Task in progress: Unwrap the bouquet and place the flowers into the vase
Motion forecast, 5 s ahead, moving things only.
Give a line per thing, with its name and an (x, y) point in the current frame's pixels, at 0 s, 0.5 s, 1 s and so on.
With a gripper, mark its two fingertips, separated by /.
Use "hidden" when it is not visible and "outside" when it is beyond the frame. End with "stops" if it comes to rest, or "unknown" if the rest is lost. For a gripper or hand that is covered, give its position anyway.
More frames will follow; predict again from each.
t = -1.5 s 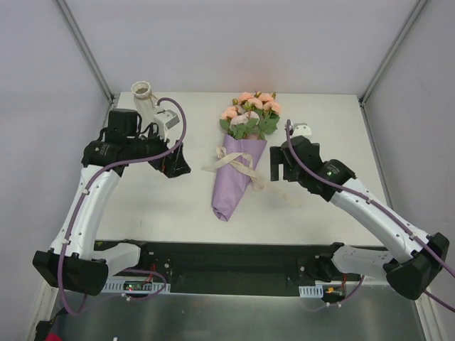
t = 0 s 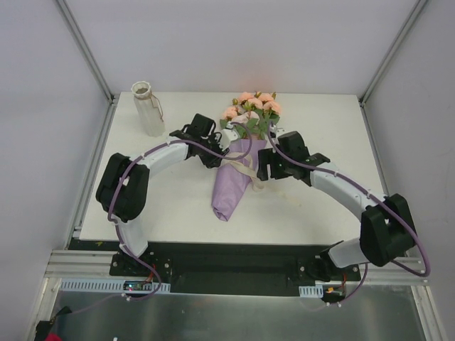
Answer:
cream ribbon: (242, 168) (242, 167) (243, 167) (243, 167) (238, 161) (228, 168) (235, 171) stops
robot's left gripper: (217, 160)/(219, 164) (217, 161)/(218, 162) (216, 161)/(217, 161) (213, 159)/(213, 160) (167, 144)/(168, 144) (108, 164)/(118, 168) (115, 157)/(140, 166) (120, 160)/(144, 168) (122, 161)/(145, 169) (136, 166)/(156, 175) (138, 167)/(158, 176)
robot's right gripper: (258, 175)/(276, 172) (252, 180)/(267, 174) (249, 176)/(258, 173) (253, 171)/(255, 170) (297, 160)/(297, 160) (343, 157)/(369, 166) (239, 187)/(260, 170) (213, 204)/(224, 184) (212, 209)/(223, 189) (216, 199)/(228, 182) (219, 197)/(224, 189)

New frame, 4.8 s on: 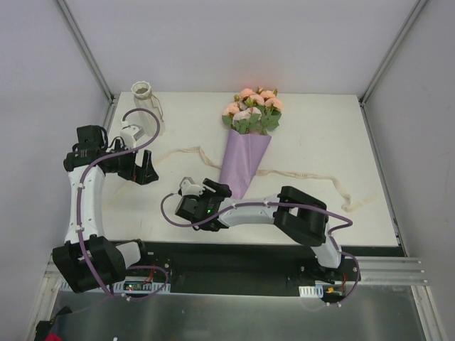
purple and pink wrapping paper: (240, 169) (242, 169) (243, 168) (244, 168) (244, 168) (241, 169) (247, 171) (258, 176) (271, 185) (271, 185) (266, 186)
robot's left gripper: (138, 167)/(158, 176) (138, 166)/(158, 174) (138, 165)/(158, 173) (139, 166)/(158, 173) (139, 165)/(158, 172) (138, 162)/(158, 170) (137, 161)/(157, 169) (140, 159)/(160, 168) (147, 155)/(167, 167) (147, 155)/(167, 167) (124, 136)/(152, 145)
robot's right gripper: (217, 197)/(226, 185) (227, 189)/(228, 189) (226, 191)/(241, 182) (221, 201)/(234, 188) (223, 197)/(232, 188) (225, 191)/(225, 191) (235, 188)/(247, 187) (237, 180)/(263, 183) (291, 162)/(312, 171) (283, 164)/(284, 164) (202, 147)/(210, 146)

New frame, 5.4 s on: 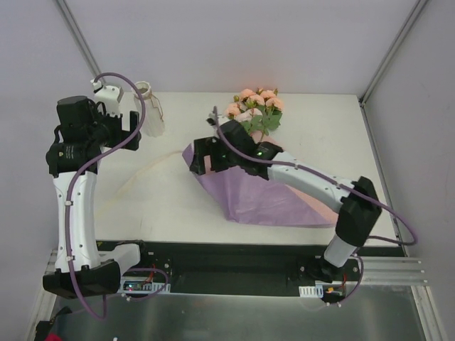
purple and pink wrapping paper: (260, 185) (251, 184) (243, 184) (240, 185) (240, 185) (240, 186) stops
robot's left gripper: (109, 128)/(140, 134) (128, 124)/(155, 134) (126, 124)/(153, 134) (134, 132)/(159, 142) (138, 137)/(162, 147) (135, 122)/(158, 131) (128, 94)/(152, 103) (138, 89)/(158, 103) (144, 82)/(162, 97) (144, 88)/(155, 96) (146, 92)/(147, 93)
robot's right gripper: (191, 167)/(213, 162) (217, 155)/(235, 153) (182, 161)/(199, 156) (242, 151)/(259, 151) (244, 162)/(259, 158) (248, 159)/(249, 159) (236, 156)/(236, 156) (224, 213)/(225, 210) (227, 247)/(229, 236) (254, 156)/(268, 148) (254, 155)/(265, 154)

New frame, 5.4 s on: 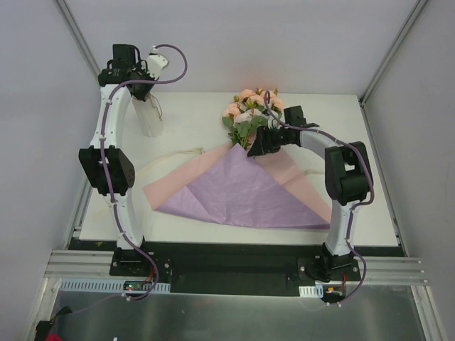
purple and pink wrapping paper: (242, 188) (242, 188) (242, 188) (242, 189) (243, 193) (243, 202) (243, 213) (242, 221) stops
white vase: (146, 111) (148, 114) (152, 127) (157, 136) (160, 144) (163, 148) stops
robot's left gripper: (147, 93)/(148, 94) (149, 100)/(150, 100) (148, 109)/(149, 109) (154, 109)/(155, 110) (162, 124)/(163, 125) (165, 131)/(166, 132) (165, 132)/(166, 133) (154, 115)/(171, 134) (146, 104)/(170, 123) (142, 120)/(169, 134) (141, 125)/(168, 138)
robot's right gripper: (248, 155)/(256, 153) (243, 163)/(246, 162) (239, 164)/(239, 164) (230, 192)/(230, 192) (224, 235)/(224, 235) (224, 266)/(230, 248) (234, 283)/(240, 256) (255, 181)/(281, 171) (245, 151)/(259, 149) (241, 149)/(248, 149) (245, 154)/(246, 154)

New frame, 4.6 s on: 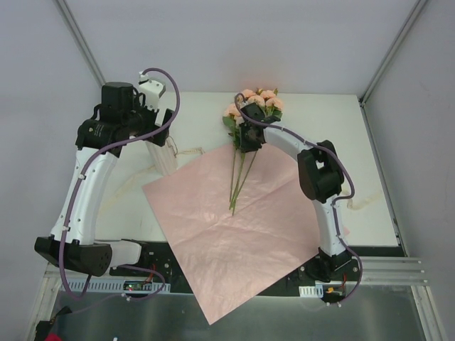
pale pink flower stem: (242, 147) (245, 136) (221, 98) (175, 58) (154, 58) (153, 79) (160, 114) (165, 114) stops
robot's left gripper: (141, 120)/(168, 133) (141, 126)/(167, 138) (117, 114)/(148, 120) (100, 127)/(131, 127) (96, 133)/(127, 133) (96, 133)/(127, 133) (97, 133)/(128, 133) (96, 133)/(126, 132) (97, 130)/(127, 129) (100, 131)/(130, 131) (101, 132)/(131, 131)
robot's right gripper: (242, 151)/(246, 151) (246, 151)/(247, 151) (233, 111)/(234, 111) (168, 61)/(169, 61) (148, 62)/(149, 61) (152, 95)/(153, 95) (150, 124)/(167, 108) (204, 146)/(224, 132) (248, 154)/(268, 152) (254, 147)/(269, 148) (253, 152)/(263, 153)

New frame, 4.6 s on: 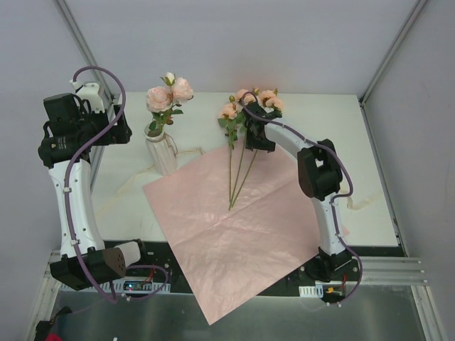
peach flower stem with two large blooms: (260, 136) (262, 136) (264, 135) (281, 60) (183, 42) (101, 48) (99, 44) (104, 64) (108, 82) (109, 82) (126, 89)
robot's left gripper: (100, 131)/(130, 131) (101, 132)/(131, 132) (101, 131)/(130, 132) (98, 127)/(128, 127) (91, 128)/(121, 125) (81, 131)/(112, 127) (84, 133)/(115, 132) (88, 135)/(118, 135) (91, 136)/(120, 136) (90, 134)/(118, 130) (99, 153)/(127, 155)
robot's right gripper: (254, 150)/(268, 151) (255, 152)/(260, 153) (261, 152)/(261, 152) (273, 94)/(273, 94) (194, 92)/(194, 92) (124, 90)/(124, 90) (124, 85)/(124, 85) (128, 83)/(128, 82) (134, 126)/(144, 113) (154, 150)/(168, 134) (219, 142)/(237, 135)

